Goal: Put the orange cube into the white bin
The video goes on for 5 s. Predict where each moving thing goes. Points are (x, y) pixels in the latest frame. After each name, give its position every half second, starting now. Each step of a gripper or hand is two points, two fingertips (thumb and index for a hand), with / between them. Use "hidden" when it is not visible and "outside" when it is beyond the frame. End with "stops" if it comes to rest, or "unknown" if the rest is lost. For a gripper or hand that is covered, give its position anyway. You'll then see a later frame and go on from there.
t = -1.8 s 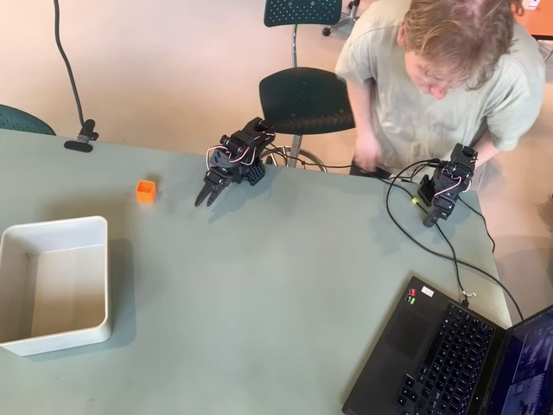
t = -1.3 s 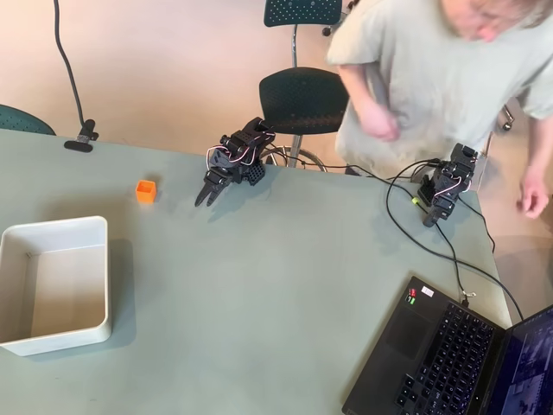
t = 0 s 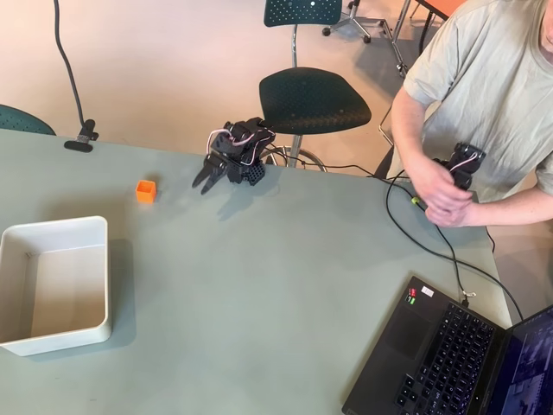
black robot gripper: (192, 187)/(202, 195) (192, 152)/(199, 168) (173, 170)/(187, 178) (142, 179)/(166, 181) (125, 173)/(153, 180) (126, 173)/(154, 181) (133, 172)/(161, 179) (132, 170)/(163, 179) (124, 172)/(166, 185) (118, 173)/(165, 188) (113, 169)/(160, 186)
hand on the left: (455, 182)/(472, 195) (463, 171)/(479, 186) (441, 187)/(452, 204) (399, 192)/(413, 207) (378, 190)/(386, 204) (374, 190)/(382, 205) (375, 186)/(388, 204) (375, 188)/(382, 205) (368, 195)/(370, 210) (363, 196)/(363, 210) (360, 196)/(361, 210)
hand on the right: (441, 207)/(427, 213) (447, 199)/(432, 203) (440, 200)/(425, 211) (413, 200)/(396, 210) (394, 203)/(378, 212) (394, 205)/(378, 213) (397, 201)/(382, 210) (397, 202)/(383, 210) (393, 206)/(379, 214) (389, 207)/(375, 214) (386, 209)/(371, 216)

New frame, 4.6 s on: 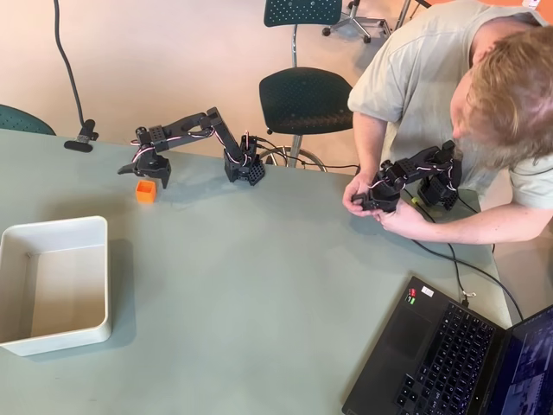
black robot gripper: (118, 173)/(164, 188) (112, 168)/(159, 186) (112, 174)/(158, 191) (114, 179)/(158, 194) (120, 183)/(158, 195) (125, 187)/(159, 195) (130, 190)/(159, 195) (134, 191)/(159, 195) (137, 191)/(159, 195) (138, 191)/(159, 195) (134, 189)/(154, 194)
hand on the left: (362, 196)/(362, 210) (359, 196)/(360, 210) (356, 201)/(358, 214) (354, 205)/(356, 218) (355, 206)/(357, 220) stops
hand on the right: (388, 207)/(374, 214) (385, 209)/(371, 216) (384, 212)/(369, 221) (384, 215)/(368, 224) (384, 215)/(368, 225) (383, 215)/(368, 225) (382, 216)/(365, 225) stops

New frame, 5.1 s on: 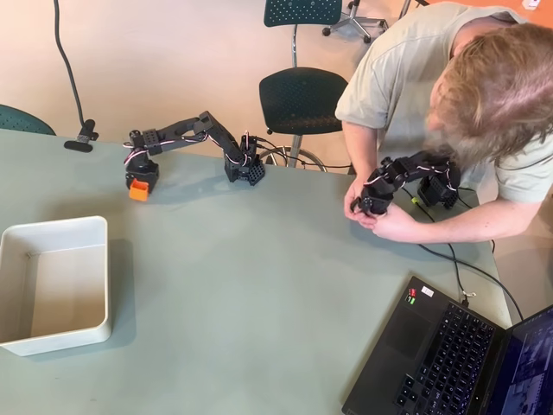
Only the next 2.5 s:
orange cube: (139, 189) (99, 166) (82, 198) (75, 227) (67, 256) (63, 273)
black robot gripper: (129, 188)/(149, 193) (86, 163)/(105, 176) (67, 191)/(88, 207) (63, 193)/(81, 219) (59, 195)/(75, 231) (56, 196)/(71, 238)
hand on the left: (356, 202)/(359, 217) (385, 177)/(404, 201) (385, 225)/(397, 243) (384, 233)/(390, 250) (383, 241)/(384, 258) (382, 246)/(380, 262)
hand on the right: (380, 213)/(359, 220) (393, 203)/(376, 215) (386, 246)/(366, 256) (383, 253)/(363, 261) (380, 260)/(360, 267) (378, 264)/(358, 270)

